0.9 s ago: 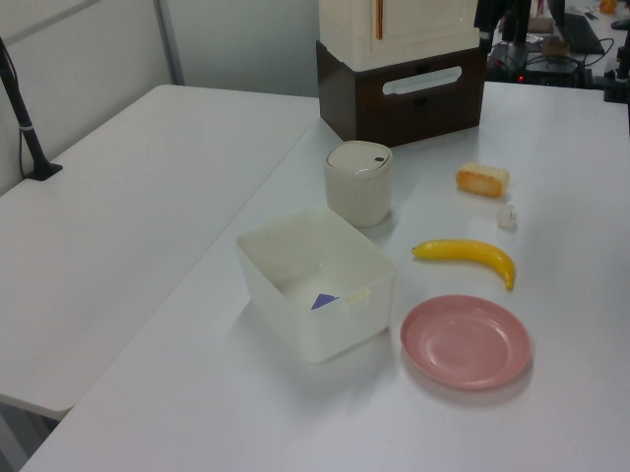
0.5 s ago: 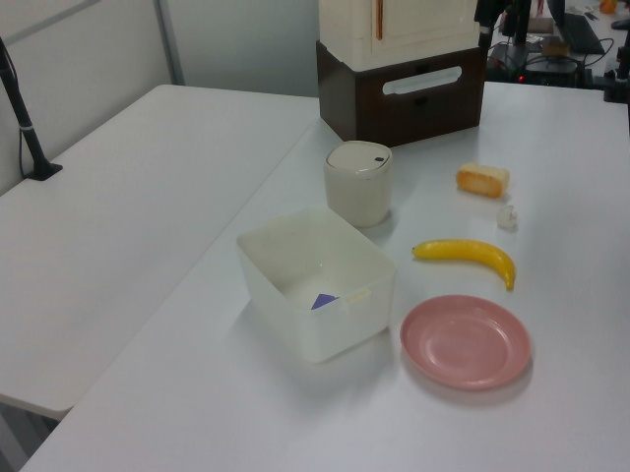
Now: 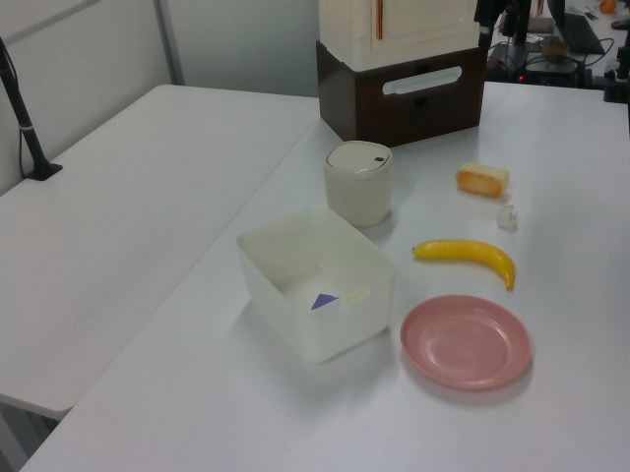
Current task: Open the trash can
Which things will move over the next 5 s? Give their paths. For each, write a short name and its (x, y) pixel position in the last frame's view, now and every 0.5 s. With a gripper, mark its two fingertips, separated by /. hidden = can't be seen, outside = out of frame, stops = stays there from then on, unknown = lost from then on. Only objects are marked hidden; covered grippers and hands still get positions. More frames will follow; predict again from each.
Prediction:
gripper: (507, 37)/(484, 48) (509, 36)/(486, 47) (514, 35)/(492, 47) (514, 32)/(493, 44) (514, 32)/(493, 44) (513, 32)/(493, 44) (510, 39)/(497, 50) (477, 78)/(477, 79) (433, 108)/(433, 109) (392, 133)/(392, 134) (372, 149)/(371, 149)

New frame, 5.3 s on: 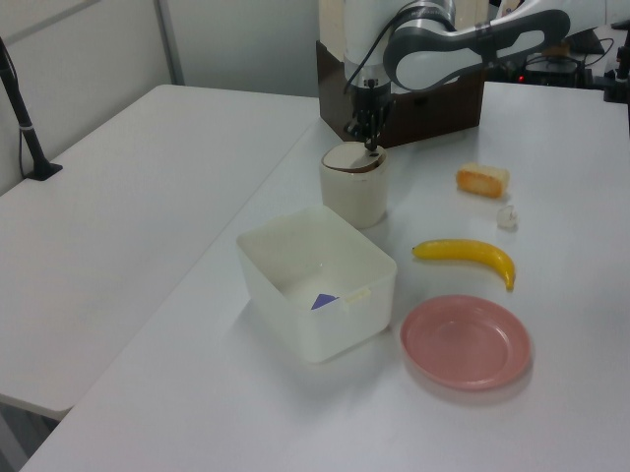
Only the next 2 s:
gripper: (371, 147)/(370, 147) (388, 82)/(387, 82) (438, 19)/(437, 19) (490, 17)/(489, 17) (498, 45)/(497, 45)

